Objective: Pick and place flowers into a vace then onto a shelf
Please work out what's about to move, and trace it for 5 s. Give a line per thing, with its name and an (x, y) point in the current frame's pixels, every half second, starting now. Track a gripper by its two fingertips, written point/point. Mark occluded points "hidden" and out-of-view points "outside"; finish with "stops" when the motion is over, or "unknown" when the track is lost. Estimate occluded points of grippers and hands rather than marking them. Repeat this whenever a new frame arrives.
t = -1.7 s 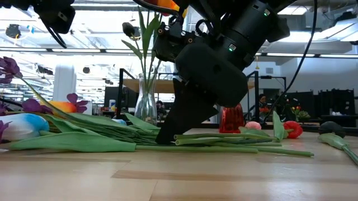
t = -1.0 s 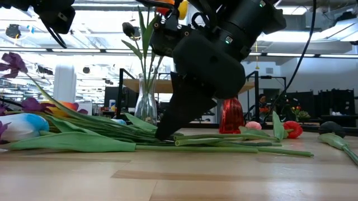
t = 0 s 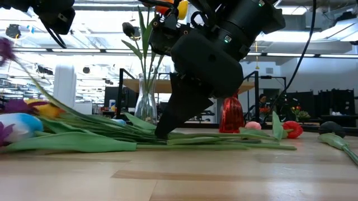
yellow-orange tulip: (135, 127) (134, 122) (133, 112) (128, 72) (123, 22) hidden hidden (92, 122) stops
red tulip: (250, 133) (250, 130) (252, 122) (255, 104) (258, 112) (235, 131) (232, 132) stops
purple flower sprig: (69, 111) (69, 111) (68, 111) (68, 111) (69, 111) (71, 111) (82, 113) (94, 116) stops
robot's left gripper: (72, 2)/outside (72, 2)/outside (72, 2)/outside (71, 3)/outside (73, 4)/outside (77, 6)/outside outside outside outside outside outside
robot's right gripper: (158, 133)/(158, 133) (158, 132)/(158, 132) (160, 113)/(160, 113) (158, 69)/(158, 69) (160, 17)/(160, 17) outside outside outside outside (115, 37)/(115, 37) (130, 80)/(134, 83)

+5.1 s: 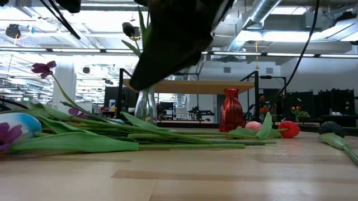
robot's right gripper: (134, 86)/(137, 89) (147, 113)/(150, 113) (148, 120)/(151, 119) (143, 145)/(146, 142) (136, 134)/(139, 132) (139, 135)/(141, 134) (141, 135)/(141, 134) (143, 56)/(143, 56) outside outside outside

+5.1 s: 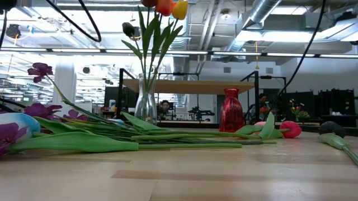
yellow-orange tulip: hidden hidden hidden hidden hidden hidden hidden (112, 2) (108, 3) (118, 4) (125, 6)
robot's left gripper: outside outside outside outside outside outside outside outside outside (122, 1)/(122, 1) (133, 23)/(133, 23)

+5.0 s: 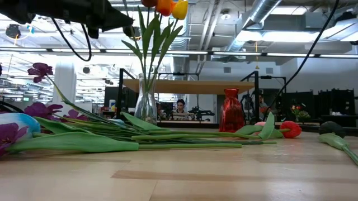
yellow-orange tulip: (125, 6) (126, 13) (127, 21) (124, 27) (124, 27) (133, 28) (129, 27) (129, 27) (129, 32) (128, 31) (127, 29)
robot's left gripper: (133, 23)/(133, 23) (137, 29)/(138, 28) (137, 36)/(140, 33) (126, 43)/(127, 40) (127, 41)/(129, 39) (137, 40)/(139, 40) (130, 37)/(131, 37) (133, 34)/(131, 32) (128, 43)/(124, 38) (123, 44)/(119, 40) (122, 30)/(119, 26)

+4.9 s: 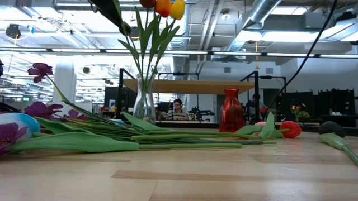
yellow-orange tulip: (127, 29) (128, 27) (130, 26) (134, 28) (138, 32) (136, 34) (137, 35) stops
robot's left gripper: (123, 29)/(120, 25) (124, 30)/(120, 25) (133, 22)/(127, 18) (136, 33)/(130, 30) (133, 28)/(127, 23) (125, 32)/(119, 29) (126, 34)/(121, 31) (125, 33)/(120, 29) (122, 28)/(118, 23) stops

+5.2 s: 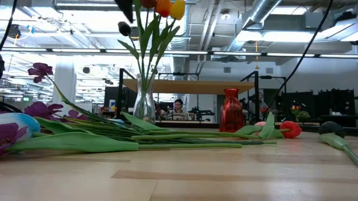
robot's left gripper: (134, 21)/(130, 15) (139, 3)/outside (135, 5)/outside (135, 6)/outside (136, 5)/outside (138, 4)/outside (138, 4)/outside (137, 5)/outside (138, 2)/outside stops

